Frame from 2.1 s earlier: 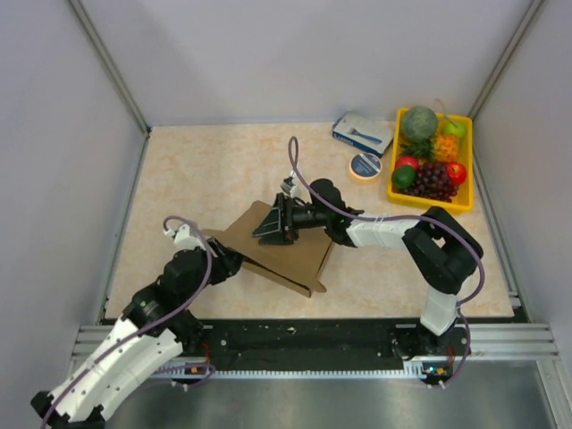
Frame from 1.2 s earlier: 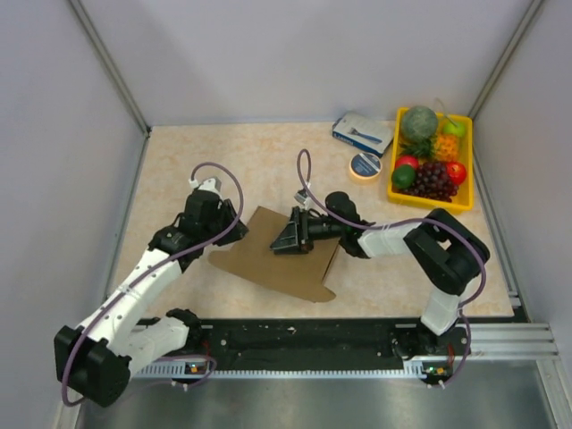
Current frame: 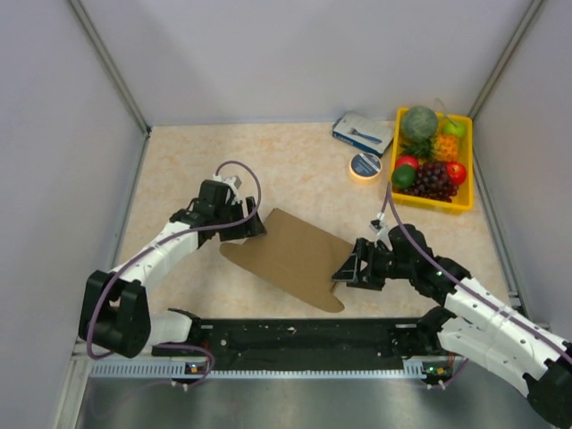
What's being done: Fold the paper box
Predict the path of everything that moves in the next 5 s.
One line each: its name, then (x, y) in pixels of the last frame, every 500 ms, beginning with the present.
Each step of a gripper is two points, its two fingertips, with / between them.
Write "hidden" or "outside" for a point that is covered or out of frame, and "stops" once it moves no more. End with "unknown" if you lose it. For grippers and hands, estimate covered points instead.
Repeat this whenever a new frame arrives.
brown cardboard box: (290, 259) (290, 261) (290, 262) (291, 263) (293, 262) (295, 261) (296, 259) (298, 244) (300, 234) stops
robot's left gripper: (244, 235)/(265, 231) (248, 247)/(262, 244) (244, 253)/(259, 250) (245, 257)/(255, 254) (249, 258)/(256, 256) (215, 239)/(237, 232) (194, 249)/(218, 234) (190, 246)/(214, 231) (183, 235)/(208, 220) (211, 223)/(236, 220) (234, 189)/(255, 202)
robot's right gripper: (332, 277)/(346, 283) (320, 279)/(328, 286) (329, 263)/(347, 264) (335, 284)/(343, 284) (331, 278)/(342, 278) (302, 282)/(324, 260) (301, 305)/(307, 283) (307, 278)/(307, 278) (318, 228)/(318, 228) (320, 221)/(320, 220) (318, 220)/(318, 220)

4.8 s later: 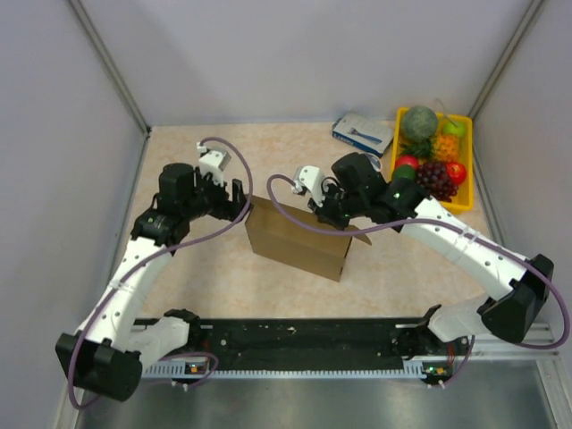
robot's left gripper: (229, 195)/(251, 204) (243, 191)/(253, 200) (238, 195)/(249, 203) (244, 202)/(244, 202) (244, 201)/(244, 201) (244, 201)/(244, 201) (245, 210)/(245, 210) (244, 214)/(244, 214) (244, 215)/(244, 215) (246, 217)/(246, 217) (245, 220)/(245, 220)
robot's right gripper: (319, 219)/(319, 219) (317, 219)/(317, 219) (317, 219)/(317, 219) (312, 223)/(318, 212) (347, 227)/(357, 220) (356, 235)/(356, 234) (354, 230)/(355, 230) stops

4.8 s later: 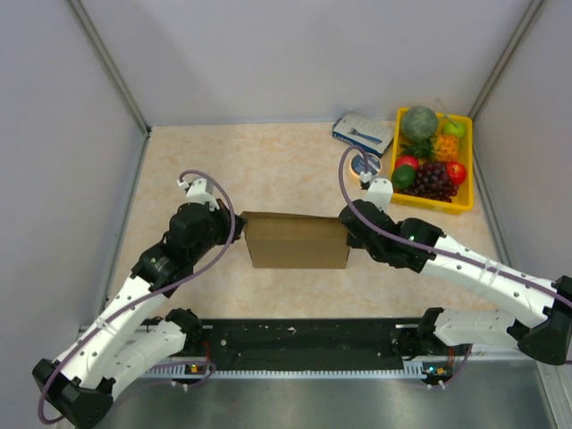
brown cardboard box: (298, 240) (298, 240) (298, 241) (299, 240) (299, 246) (299, 251) (297, 285) (295, 310) (295, 308) (295, 275) (296, 256)
robot's left gripper: (245, 220)/(245, 220) (246, 221)/(246, 221) (246, 224)/(246, 224) (246, 226)/(246, 226) (244, 234)/(251, 232) (229, 219)/(255, 217) (238, 249)/(252, 245) (239, 259)/(259, 252) (250, 283)/(266, 274) (247, 221)/(268, 212) (243, 252)/(269, 258)
robot's right gripper: (352, 229)/(352, 229) (351, 229)/(351, 229) (344, 233)/(357, 232) (297, 193)/(308, 193) (273, 219)/(275, 220) (276, 224)/(279, 225) (284, 217)/(288, 219) (326, 269)/(346, 263) (327, 287)/(346, 288) (324, 217)/(344, 221) (335, 266)/(354, 258)

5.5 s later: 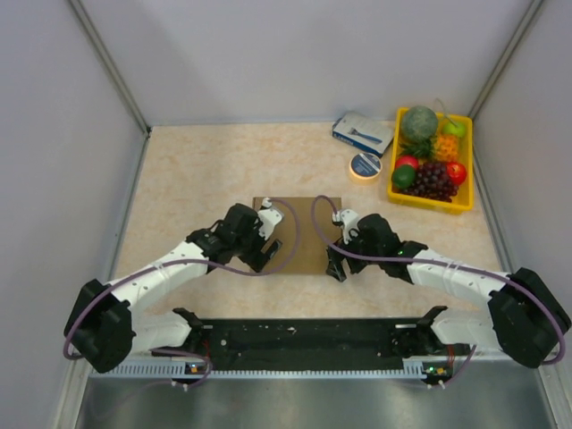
brown cardboard box: (297, 235) (297, 235) (297, 235) (297, 235) (297, 235) (302, 235) (303, 237) (303, 238) (303, 238) (307, 240) (307, 243)
robot's left gripper: (248, 242)/(267, 261) (266, 206)/(284, 219) (308, 177)/(321, 183) (311, 189)/(321, 195) (316, 191)/(322, 195) (314, 187)/(321, 192) (318, 175)/(324, 178) (318, 196)/(318, 196) (308, 189)/(314, 192) (259, 209)/(262, 210) (261, 223)/(263, 223)
robot's right gripper: (326, 271)/(344, 256) (335, 259)/(356, 254) (332, 275)/(332, 275) (332, 271)/(332, 271) (333, 265)/(333, 265) (343, 260)/(343, 260) (357, 272)/(357, 272) (348, 264)/(348, 264) (356, 253)/(356, 253) (318, 284)/(318, 284) (295, 288)/(296, 288)

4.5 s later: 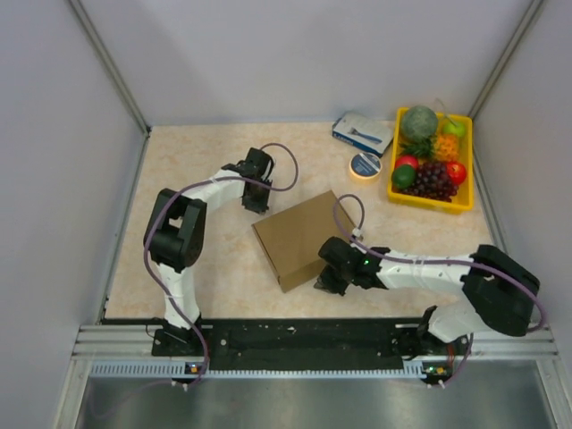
brown cardboard box: (307, 240) (307, 243) (306, 240) (310, 247) (310, 252) (310, 253) (310, 249) (310, 244) (313, 231) (304, 229) (304, 229)
robot's left gripper: (259, 212)/(263, 213) (261, 223)/(262, 223) (263, 221)/(264, 221) (262, 230)/(266, 230) (255, 234)/(264, 235) (256, 246)/(259, 246) (262, 241)/(262, 241) (261, 235)/(261, 235) (285, 247)/(285, 247) (253, 232)/(273, 235) (243, 244)/(269, 240)
robot's right gripper: (316, 285)/(316, 285) (295, 287)/(295, 287) (298, 283)/(298, 283) (304, 294)/(305, 294) (316, 308)/(316, 308) (307, 307)/(308, 308) (305, 298)/(305, 298) (295, 292)/(296, 292) (292, 266)/(292, 266) (337, 256)/(347, 262) (350, 216)/(369, 221)

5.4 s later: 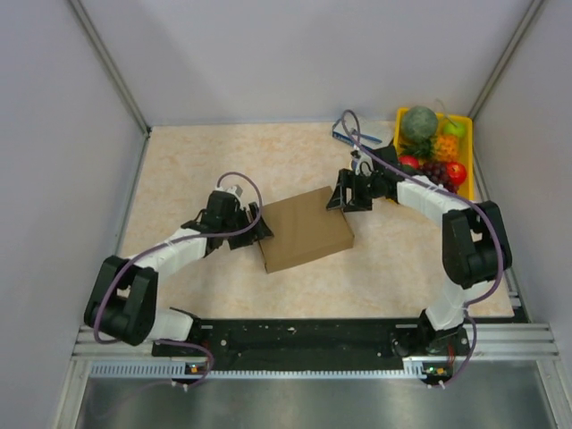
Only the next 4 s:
brown cardboard box: (304, 229) (328, 237) (393, 261) (435, 269) (464, 276) (458, 272) (457, 270) stops
robot's left gripper: (253, 241)/(272, 234) (281, 239)/(293, 237) (347, 259)/(356, 258) (387, 260)/(396, 260) (416, 286)/(427, 287) (404, 262)/(418, 261) (400, 247)/(414, 246) (401, 237)/(415, 234) (396, 237)/(411, 235)
robot's right gripper: (327, 208)/(343, 210) (356, 234)/(369, 238) (427, 242)/(442, 255) (477, 248)/(489, 269) (474, 242)/(491, 263) (464, 237)/(478, 259) (456, 240)/(465, 262) (454, 239)/(461, 261) (450, 240)/(459, 262)

